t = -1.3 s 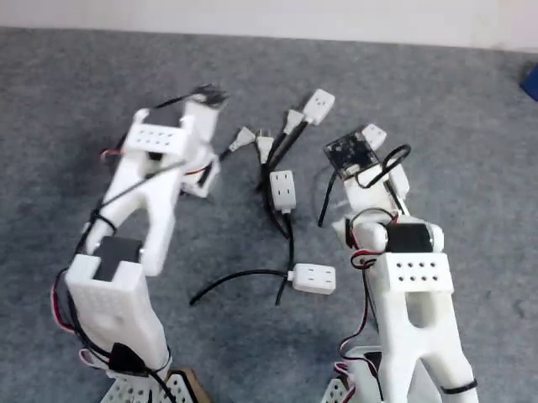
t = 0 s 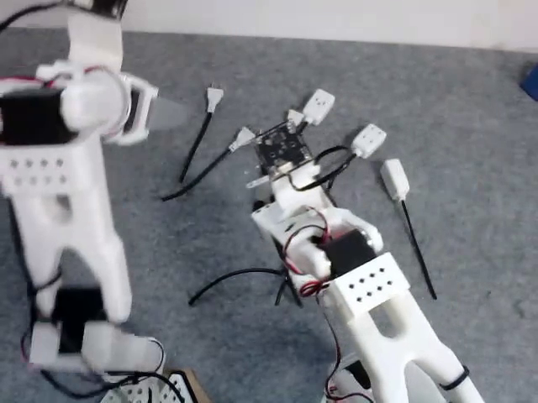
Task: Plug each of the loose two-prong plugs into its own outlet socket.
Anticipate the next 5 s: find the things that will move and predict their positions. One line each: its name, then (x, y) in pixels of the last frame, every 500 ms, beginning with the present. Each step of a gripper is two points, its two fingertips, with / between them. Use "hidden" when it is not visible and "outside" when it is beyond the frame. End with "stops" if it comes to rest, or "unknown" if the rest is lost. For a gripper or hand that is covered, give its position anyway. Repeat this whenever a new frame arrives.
white two-prong plug with black cord: (282, 256) hidden hidden hidden hidden hidden hidden hidden (304, 265) (306, 266) (302, 270)
left gripper: (187, 113)/(118, 118) (195, 151)/(130, 155) (204, 189)/(143, 193) (210, 220)/(152, 223) (206, 220)/(145, 224) (201, 220)/(139, 225) (198, 226)/(136, 229) (197, 236)/(135, 236) (195, 246)/(134, 243) stops
right gripper: (272, 201)/(282, 195) (256, 214)/(264, 207) (239, 227)/(247, 219) (230, 238)/(239, 230) (254, 243)/(263, 235) (279, 249)/(287, 241) (291, 255)/(298, 246) (297, 262)/(300, 252) (302, 269)/(302, 259) (305, 270)/(304, 260) (300, 275)/(298, 265)

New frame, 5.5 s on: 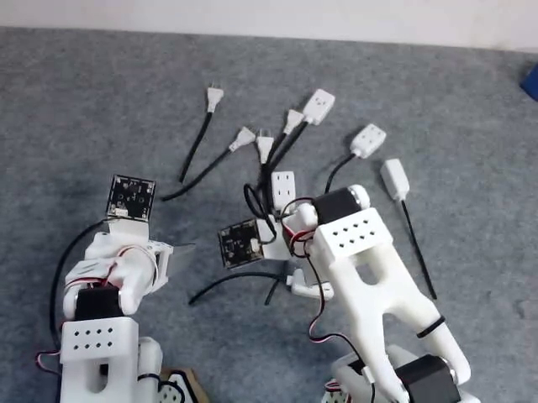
left gripper: (195, 246)/(134, 243) (195, 246)/(134, 243) (195, 246)/(134, 243) (195, 246)/(134, 243) (195, 246)/(134, 243) (195, 246)/(134, 243) (209, 269)/(165, 251) (227, 297)/(203, 261) (245, 325)/(240, 270) (260, 309)/(254, 256) (266, 294)/(257, 246)
right gripper: (301, 278)/(299, 268) (300, 280)/(298, 270) (299, 282)/(296, 272) (298, 285)/(295, 275) (298, 287)/(295, 277) (303, 287)/(300, 266) (325, 286)/(328, 267) (350, 284)/(361, 272) (376, 282)/(394, 277) (372, 284)/(391, 279) (369, 285)/(389, 279)

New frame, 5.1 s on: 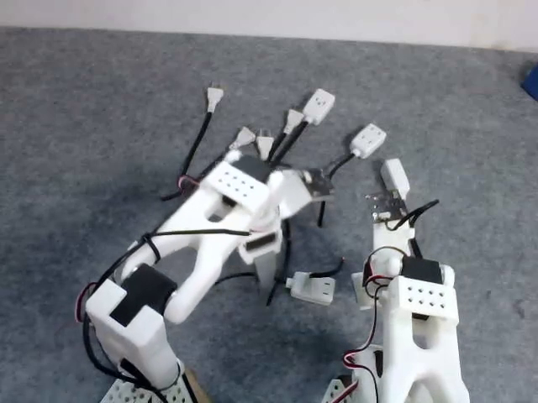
white outlet socket with black cord: (283, 282) (283, 282) (283, 280) (280, 269) (280, 229) hidden hidden hidden (25, 182) stops
white two-prong plug with black cord: (310, 275) (310, 275) (311, 271) (313, 249) (326, 201) (218, 181) (110, 160) (2, 139) hidden hidden (5, 147)
white two-prong plug with black cord: (266, 175) (266, 175) (266, 175) (266, 175) (266, 175) (251, 165) (236, 156) (221, 146) stops
white two-prong plug with black cord: (281, 139) (281, 139) (281, 139) (281, 139) (281, 139) (273, 132) (265, 125) (257, 118) (257, 118) hidden hidden
white outlet socket with black cord: (304, 124) (304, 124) (304, 124) (304, 124) (304, 124) (301, 121) (298, 117) (294, 113) stops
white outlet socket with black cord: (352, 157) (352, 157) (352, 157) (352, 157) (351, 155) (347, 153) (344, 151) (340, 149) stops
left gripper: (267, 290)/(258, 243) (261, 286)/(252, 244) (255, 289)/(247, 257) (248, 266)/(244, 251) (254, 213)/(252, 207) outside outside outside (50, 151)/(4, 168) (205, 164)/(160, 157) (318, 179)/(276, 155)
right gripper: (369, 285)/(388, 280) (369, 285)/(388, 280) (369, 285)/(388, 280) (369, 285)/(388, 280) (369, 285)/(388, 280) (366, 287)/(385, 282) (363, 289)/(382, 283) (361, 291)/(379, 285) (454, 233)/(473, 236) (471, 225)/(490, 230) (460, 233)/(478, 238)

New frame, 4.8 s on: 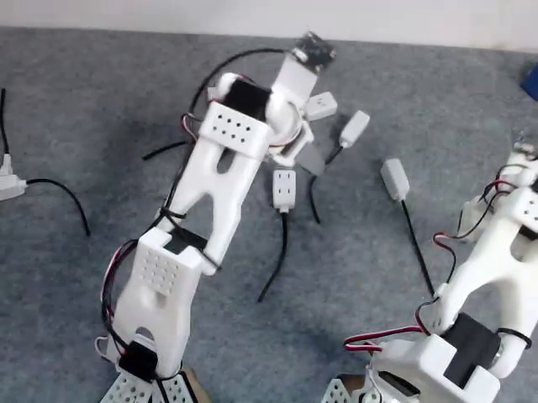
white outlet socket with black cord: (283, 214) (283, 214) (283, 214) (283, 214) hidden hidden (273, 207) (277, 203) (280, 200) (280, 200) (261, 190)
left gripper: (321, 174)/(277, 149) (312, 186)/(275, 163) (303, 198)/(272, 176) (294, 208)/(270, 187) (285, 209)/(270, 193) (279, 215)/(269, 195) (288, 218)/(269, 187) (303, 207)/(271, 179) (315, 199)/(272, 171) (308, 201)/(273, 178) (282, 182)/(271, 170)
right gripper: (471, 228)/(489, 233) (443, 241)/(462, 245) (416, 254)/(435, 256) (394, 265)/(413, 266) (393, 267)/(411, 268) (391, 269)/(410, 269) (389, 270)/(408, 269) (387, 271)/(405, 269) stops

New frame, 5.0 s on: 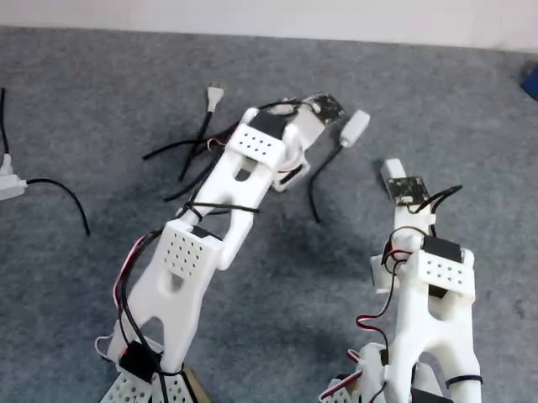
white outlet socket with black cord: (261, 190) (266, 239) (257, 277) (238, 289) (237, 281) (241, 273) stops
left gripper: (282, 182)/(271, 170) (293, 238)/(287, 223) (287, 283)/(285, 266) (266, 298)/(264, 279) (264, 286)/(261, 268) (269, 279)/(262, 255) (271, 268)/(262, 241) (253, 220)/(242, 207) (196, 186)/(182, 181) (176, 181)/(160, 178) (156, 175)/(137, 176)
right gripper: (384, 271)/(403, 269) (384, 271)/(403, 269) (384, 273)/(402, 270) (383, 276)/(402, 273) (389, 275)/(408, 274) (397, 273)/(416, 273) (394, 273)/(412, 272) (392, 263)/(411, 262) (381, 221)/(399, 218) (317, 200)/(333, 189) (254, 179)/(268, 160)

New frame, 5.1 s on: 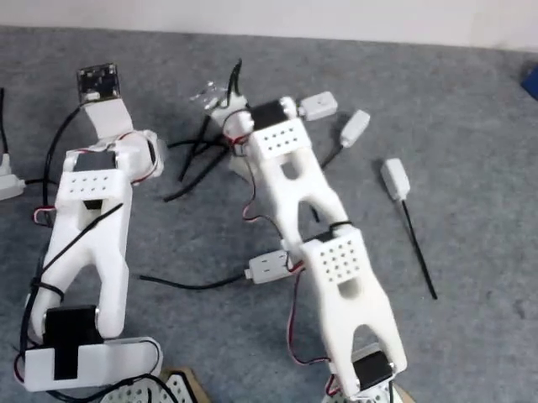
white two-prong plug with black cord: (221, 146) (221, 146) (222, 155) (308, 113) (340, 178) (381, 209) (353, 235) (336, 250) (337, 250) (337, 252) (336, 255)
left gripper: (152, 174)/(133, 175) (152, 174)/(133, 175) (152, 175)/(133, 176) (156, 175)/(139, 175) (160, 175)/(142, 175) stops
right gripper: (241, 175)/(255, 154) (236, 172)/(247, 150) (237, 168)/(243, 160) (318, 141)/(327, 139) (349, 201)/(358, 200) (384, 232)/(393, 233) (352, 251)/(362, 250) (333, 263)/(342, 261) (334, 261)/(343, 259) (335, 261)/(344, 260) (335, 266)/(345, 265)

